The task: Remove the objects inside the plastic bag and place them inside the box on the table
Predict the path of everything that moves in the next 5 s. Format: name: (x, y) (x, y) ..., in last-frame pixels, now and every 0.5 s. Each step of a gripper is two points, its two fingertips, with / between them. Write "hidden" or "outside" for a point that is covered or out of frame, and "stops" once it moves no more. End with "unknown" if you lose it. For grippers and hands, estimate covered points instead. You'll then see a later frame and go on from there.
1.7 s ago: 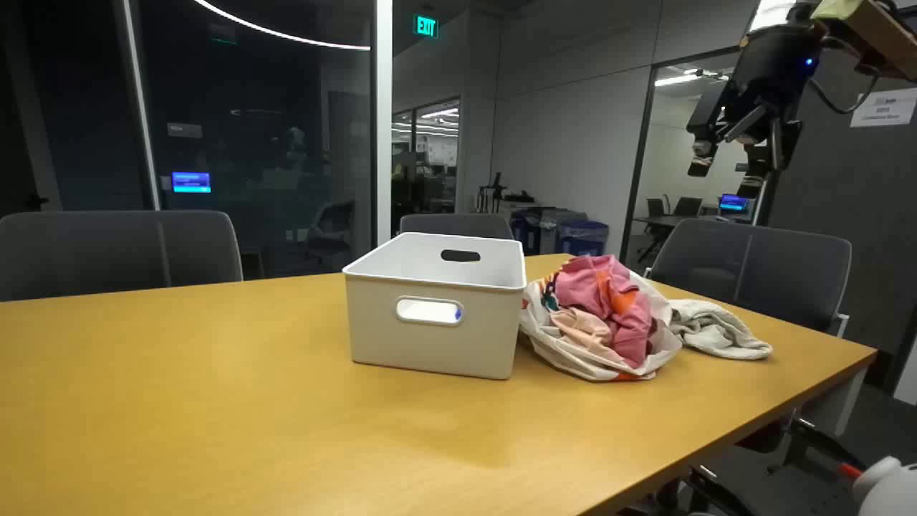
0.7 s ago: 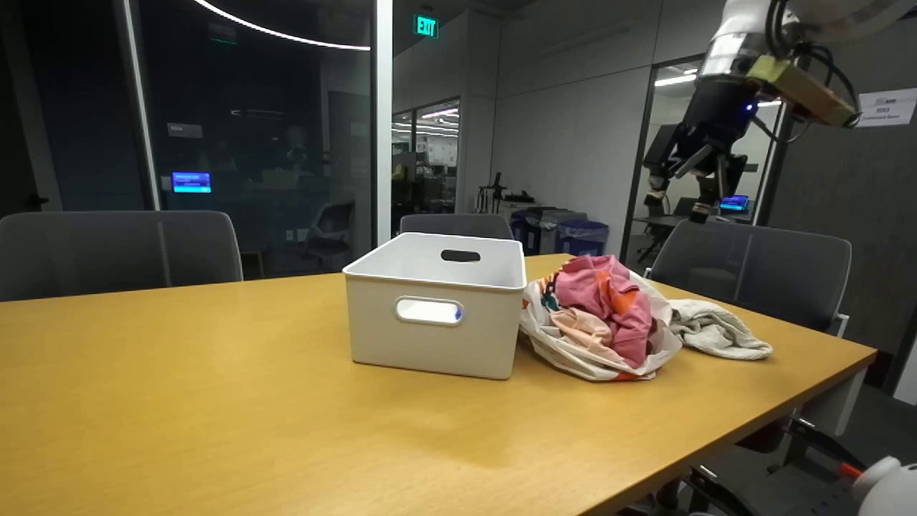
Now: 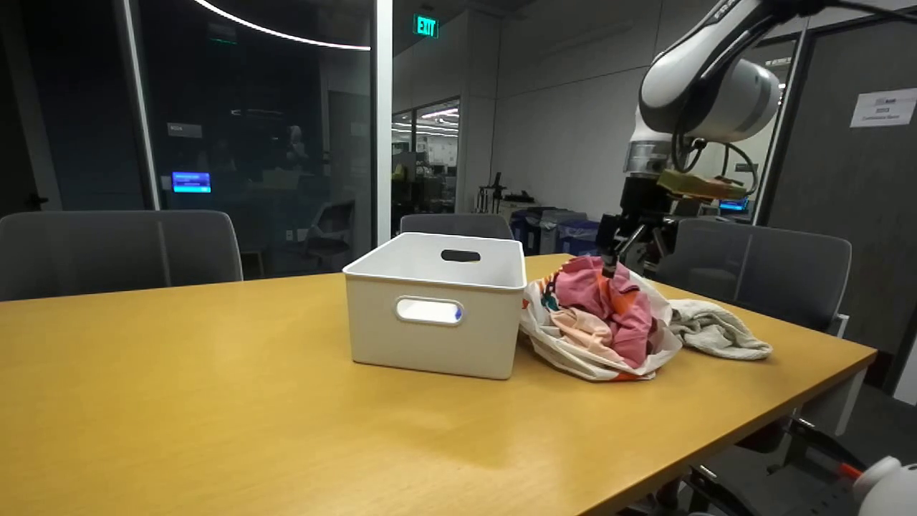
pink and orange cloth: (603, 301) (605, 302) (609, 300) (613, 294) (612, 234) (531, 186) (487, 245) (453, 304) (444, 311) stops
gripper: (647, 277)/(610, 278) (634, 290)/(603, 295) (616, 296)/(605, 297) (625, 271)/(623, 272) (612, 192)/(610, 193) (530, 121)/(529, 124) (490, 188)/(488, 195) (485, 172)/(471, 192) (570, 166)/(543, 182) (613, 232)/(586, 245) (625, 280)/(602, 298)

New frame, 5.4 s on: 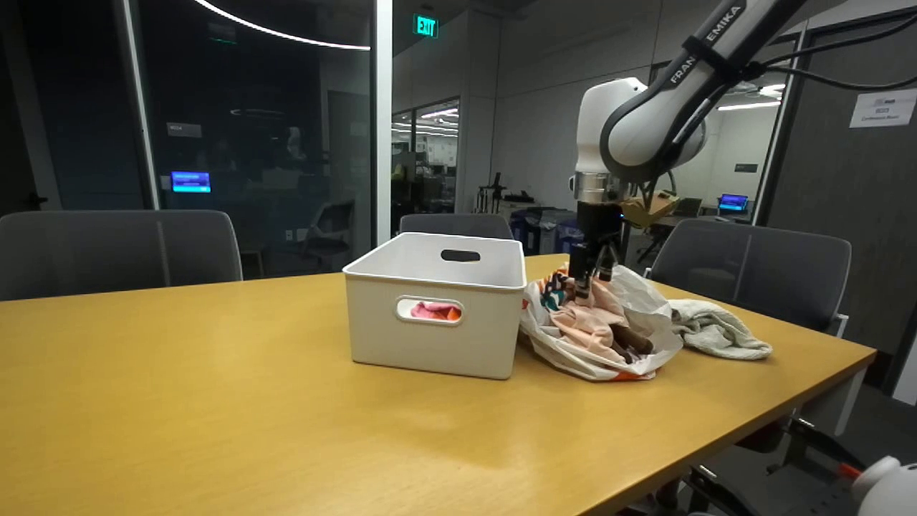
peach patterned cloth: (583, 311) (584, 311) (585, 310) (586, 299) (568, 260) (533, 241) (493, 244) (492, 260) (492, 276) (491, 290) (491, 290)
gripper: (604, 281)/(584, 298) (587, 275)/(571, 287) (578, 280)/(573, 283) (591, 261)/(590, 262) (571, 195)/(571, 197) (511, 119)/(510, 121) (465, 158)/(465, 161) (445, 182)/(445, 194) (470, 157)/(463, 186) (564, 183)/(546, 198) (612, 240)/(591, 246)

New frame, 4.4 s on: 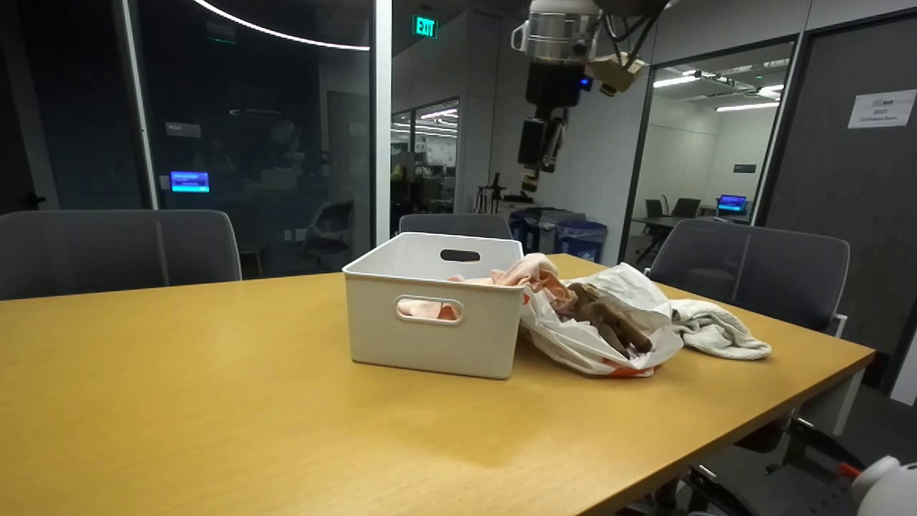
brown plush animal: (605, 317) (605, 317) (605, 317) (605, 317) (605, 317) (606, 318) (609, 319) (609, 312) (603, 297) (613, 266) (597, 234)
gripper: (547, 172)/(530, 190) (603, 230)/(583, 237) (616, 246)/(595, 252) (610, 256)/(587, 266) (627, 280)/(599, 288) (625, 298)/(597, 306) (619, 314)/(598, 319) (608, 315)/(602, 316) (604, 292)/(599, 292) (619, 257)/(615, 257) (611, 221)/(608, 223)

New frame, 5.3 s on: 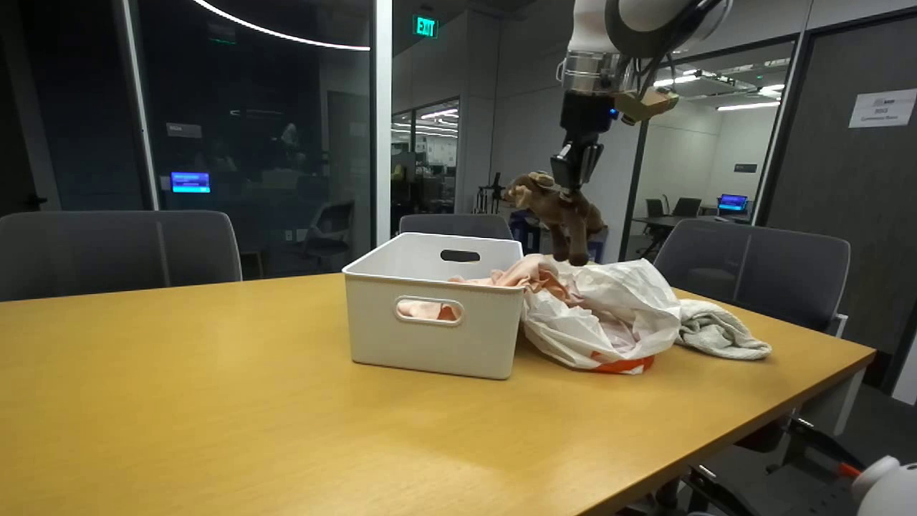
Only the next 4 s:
peach patterned cloth: (491, 290) (485, 292) (473, 296) (461, 299) stops
brown plush animal: (557, 212) (498, 231) (466, 248) (435, 266) (421, 274) stops
gripper: (570, 204)/(567, 205) (512, 221)/(511, 224) (467, 228)/(467, 232) (464, 216)/(460, 235) (499, 198)/(483, 222) (575, 195)/(550, 210) (643, 199)/(609, 208) (683, 216)/(643, 220) (688, 212)/(646, 216)

